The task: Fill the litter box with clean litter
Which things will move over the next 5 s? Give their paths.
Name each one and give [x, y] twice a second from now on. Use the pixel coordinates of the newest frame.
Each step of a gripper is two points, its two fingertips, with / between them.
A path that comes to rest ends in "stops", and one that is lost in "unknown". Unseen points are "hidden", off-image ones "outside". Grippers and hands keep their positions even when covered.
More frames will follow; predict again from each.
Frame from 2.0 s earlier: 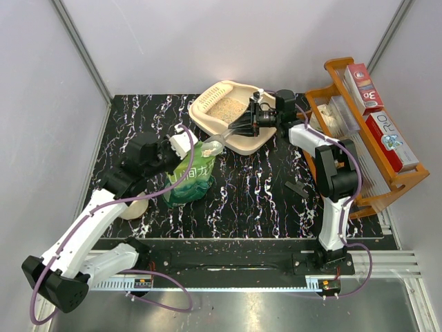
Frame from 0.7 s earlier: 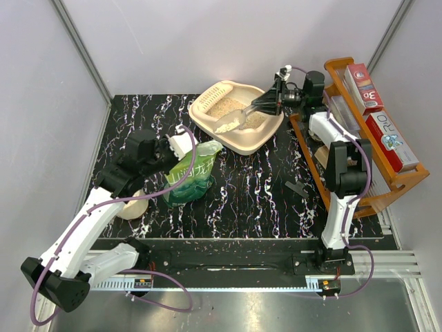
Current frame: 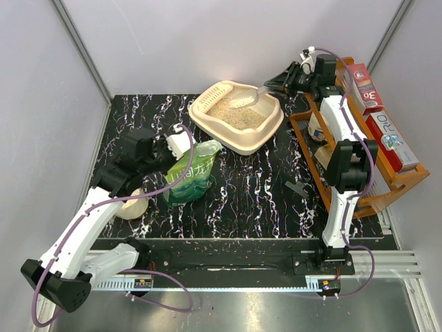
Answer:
clear plastic scoop: [248, 98] [260, 108] [264, 88] [264, 105] [261, 131] [257, 158] [254, 177] [254, 181] [253, 179] [254, 181] [256, 183]
green litter bag: [191, 174] [191, 174] [192, 174] [192, 174] [192, 174] [192, 174] [192, 174] [192, 174] [192, 174] [199, 173] [206, 172]
robot's left gripper: [179, 153]/[179, 153] [179, 154]/[179, 154] [180, 156]/[180, 156] [181, 156]/[181, 156] [182, 156]/[182, 156] [180, 156]/[180, 156] [181, 157]/[181, 157] [182, 157]/[182, 157] [182, 157]/[182, 157] [186, 156]/[186, 156] [194, 152]/[194, 152]
robot's right gripper: [265, 85]/[267, 88] [273, 93]/[275, 95] [273, 76]/[276, 76] [271, 94]/[274, 93] [262, 155]/[264, 154] [262, 160]/[265, 161] [274, 155]/[282, 155] [262, 137]/[272, 133] [214, 146]/[223, 140] [218, 152]/[218, 152] [227, 155]/[230, 152]

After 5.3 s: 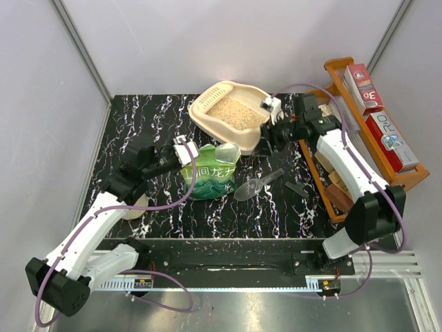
robot's left gripper: [196, 152]/[196, 152] [196, 152]/[196, 152] [196, 152]/[196, 152] [192, 138]/[193, 140] [197, 115]/[197, 115] [219, 141]/[219, 141] [224, 149]/[224, 149] [226, 141]/[226, 141] [233, 146]/[233, 146] [236, 153]/[236, 153] [231, 145]/[232, 147]
robot's right gripper: [252, 153]/[257, 146] [236, 163]/[238, 152] [226, 164]/[227, 158] [226, 161]/[226, 161] [226, 161]/[226, 161] [227, 159]/[227, 159] [230, 158]/[230, 158] [231, 156]/[231, 156] [231, 156]/[231, 156] [237, 152]/[239, 148] [245, 146]/[252, 137]

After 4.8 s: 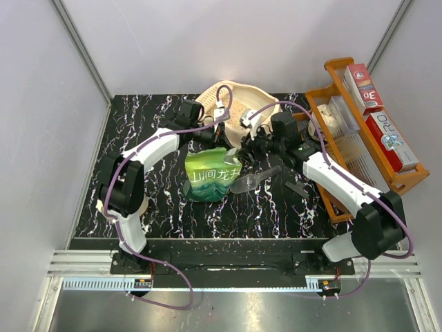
robot's left gripper: [236, 153]/[236, 153] [205, 111]/[211, 122] [204, 144]/[207, 161] [206, 143]/[209, 154] [208, 150]/[208, 152] [208, 152]/[208, 152] [209, 151]/[209, 151] [208, 150]/[208, 150] [205, 147]/[205, 147] stops
robot's right gripper: [237, 153]/[242, 145] [249, 153]/[254, 139] [241, 167]/[243, 151] [236, 169]/[236, 161] [234, 162]/[234, 161] [234, 159]/[237, 150] [233, 159]/[236, 148] [229, 157]/[230, 146] [228, 157]/[228, 149] stops

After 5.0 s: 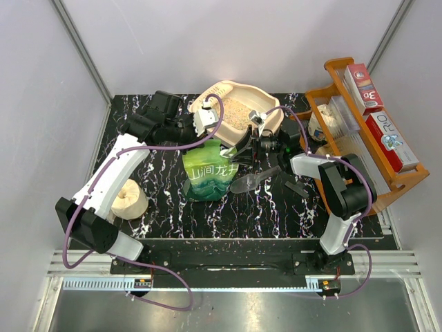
clear plastic scoop: [253, 180] [253, 180] [253, 180] [253, 180] [253, 180] [253, 180] [253, 180] [254, 180] [256, 183] [259, 186] [263, 189]
green litter bag: [209, 171] [209, 170] [208, 169] [207, 168] [208, 167] [208, 167] [208, 166] [207, 165] [209, 165] [214, 166] [221, 165]
robot's left gripper: [204, 145]/[204, 145] [202, 144]/[202, 144] [200, 143]/[200, 143] [173, 152]/[183, 160] [190, 152]/[197, 152] [195, 156]/[197, 156] [195, 153]/[196, 153] [195, 151]/[195, 151] [194, 152]/[194, 152] [197, 158]/[197, 158] [183, 148]/[188, 146]
robot's right gripper: [229, 160]/[229, 152] [227, 160]/[226, 154] [224, 156]/[224, 156] [223, 153]/[223, 153] [224, 153]/[224, 153] [225, 153]/[225, 151] [220, 154]/[220, 152] [218, 153]/[218, 153] [221, 152]/[221, 152] [225, 156]/[225, 156] [230, 149]/[230, 149]

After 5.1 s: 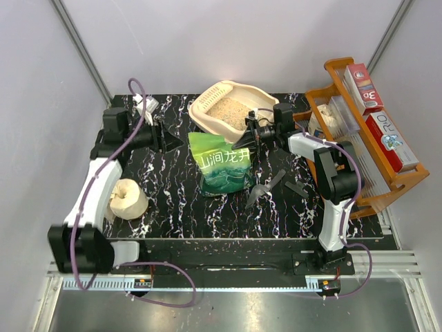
green litter bag: [222, 165] [223, 166] [225, 169] [226, 173] [226, 175] [224, 178] [224, 178] [217, 178] [211, 178] stops
robot's left gripper: [177, 139]/[185, 142] [209, 144]/[213, 156] [215, 158]/[215, 158] [216, 162]/[216, 162] [216, 163]/[216, 163] [213, 164]/[213, 164] [203, 168]/[204, 173] [190, 167]/[190, 167] [213, 159]/[214, 166] [216, 164]/[216, 164] [216, 164]/[216, 164]
robot's right gripper: [232, 149]/[232, 149] [233, 150]/[233, 150] [234, 151]/[234, 151] [246, 134]/[249, 127] [232, 166]/[233, 153] [231, 163]/[231, 160] [230, 163]/[230, 162] [219, 161]/[219, 161] [218, 161]/[218, 161] [225, 166]/[225, 162] [227, 163]/[227, 163]

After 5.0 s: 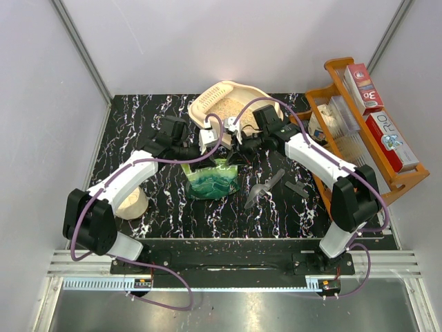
robot's left gripper: [216, 164]/[216, 164] [223, 157]/[224, 162] [227, 161]/[227, 161] [226, 160]/[227, 161] [230, 161]/[230, 161] stops
robot's right gripper: [227, 163]/[227, 162] [230, 162]/[230, 162] [234, 165]/[235, 160] [236, 163]/[236, 163] [243, 160]/[245, 155] [288, 184]/[294, 177] [298, 184]/[303, 179] [299, 188]/[302, 185] [297, 188]/[300, 186] [299, 184]/[305, 179] [301, 188]/[305, 185]

